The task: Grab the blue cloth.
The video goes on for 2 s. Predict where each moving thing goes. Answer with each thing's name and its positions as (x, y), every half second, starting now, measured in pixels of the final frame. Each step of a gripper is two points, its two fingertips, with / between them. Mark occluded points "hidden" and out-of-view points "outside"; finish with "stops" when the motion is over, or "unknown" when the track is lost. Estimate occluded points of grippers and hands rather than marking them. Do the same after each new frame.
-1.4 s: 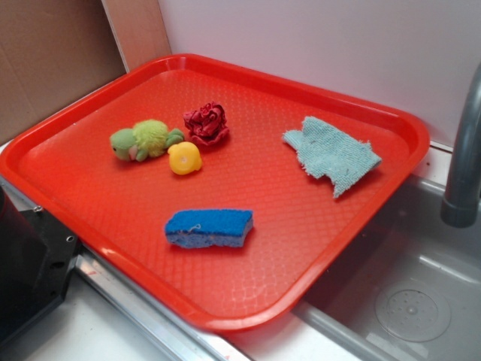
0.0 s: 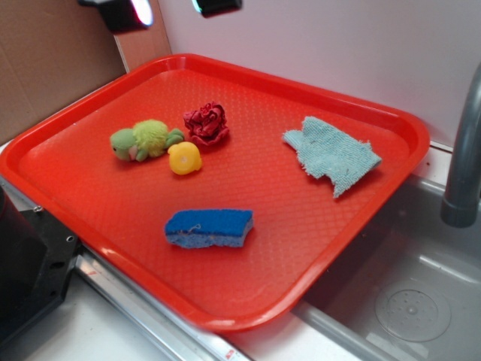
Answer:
robot's right gripper: (147, 25)/(216, 8) (234, 81)/(300, 66) (270, 130)/(333, 119) (295, 156)/(340, 147) (318, 158)/(337, 153)

